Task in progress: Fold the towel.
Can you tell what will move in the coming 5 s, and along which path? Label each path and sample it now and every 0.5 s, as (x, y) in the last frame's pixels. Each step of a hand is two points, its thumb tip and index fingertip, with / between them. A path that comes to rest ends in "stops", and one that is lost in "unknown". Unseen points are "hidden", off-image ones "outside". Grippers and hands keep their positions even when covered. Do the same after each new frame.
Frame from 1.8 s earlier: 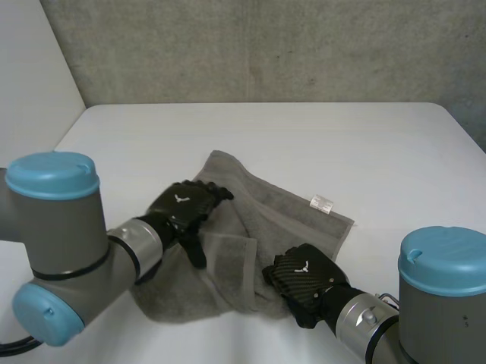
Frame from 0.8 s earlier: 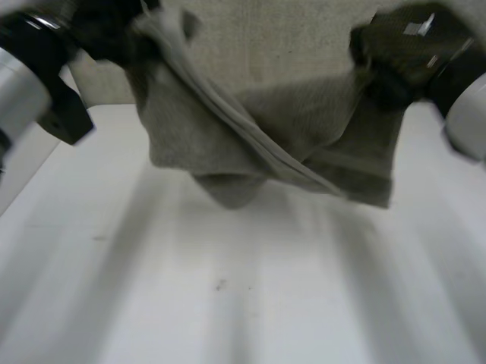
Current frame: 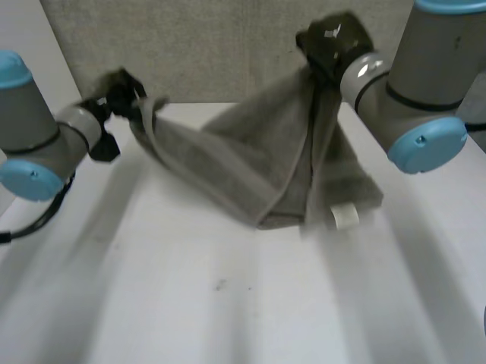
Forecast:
gray towel: (270, 159) (265, 163) (260, 180) (258, 224) (260, 248) (264, 234) (269, 219) (256, 214) (239, 211) (230, 210) (229, 211)
left black robot hand: (138, 117)/(144, 102) (157, 161)/(157, 118) (169, 194)/(167, 131) (167, 197)/(170, 132) (163, 188)/(166, 130) (160, 180)/(166, 142) (158, 173)/(166, 153) (146, 182)/(155, 168) (133, 196)/(141, 183) (125, 202)/(133, 191) (120, 205)/(129, 194)
right black robot hand: (317, 76)/(305, 55) (299, 115)/(286, 93) (289, 181)/(272, 158) (298, 251)/(265, 210) (306, 246)/(261, 183) (290, 205)/(259, 162) (274, 164)/(257, 141) (281, 201)/(256, 172) (295, 257)/(255, 216) (298, 257)/(259, 219) (293, 219)/(265, 194)

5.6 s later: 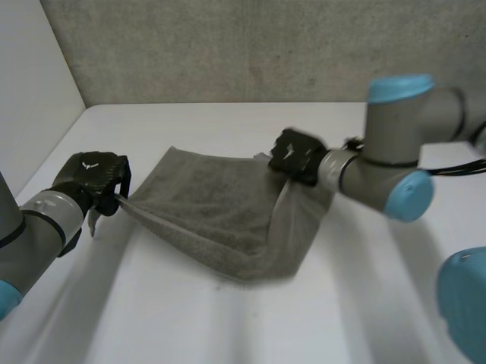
gray towel: (226, 212) (236, 153) (251, 168) (248, 157) (239, 146) (253, 179) (270, 218) (266, 197) (262, 199) (262, 199) (279, 202)
left black robot hand: (114, 208)/(123, 197) (49, 93)/(60, 75) (77, 88)/(87, 72) (113, 111)/(122, 97) (128, 150)/(135, 138) (124, 202)/(134, 188) (118, 220)/(138, 194) (152, 176)/(159, 161) (156, 174)/(173, 121) (138, 199)/(156, 131) (143, 213)/(159, 143)
right black robot hand: (287, 174)/(272, 165) outside (423, 94)/(405, 77) (402, 97)/(386, 79) (363, 156)/(349, 140) (399, 204)/(379, 184) (431, 226)/(403, 206) (375, 165)/(364, 149) (377, 157)/(355, 109) (402, 217)/(375, 162) (398, 221)/(383, 195)

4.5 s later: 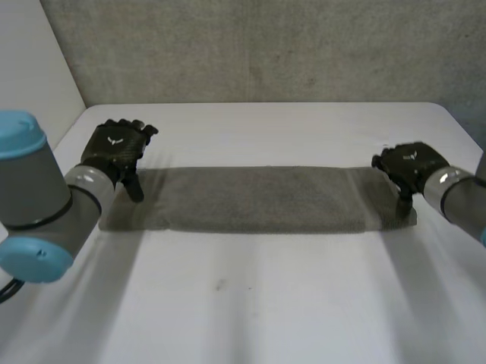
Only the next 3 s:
gray towel: (262, 199) (279, 202) (333, 211) (282, 211) (268, 209) (255, 207) (247, 206)
left black robot hand: (138, 199)/(156, 131) (143, 213)/(159, 143) (142, 217)/(158, 147) (142, 217)/(158, 147) (145, 212)/(160, 141) (148, 206)/(163, 134) (150, 203)/(164, 130)
right black robot hand: (402, 217)/(375, 162) (398, 221)/(383, 195) outside (218, 210)/(206, 193) (219, 216)/(204, 201) (220, 222)/(201, 210) (220, 226)/(200, 215)

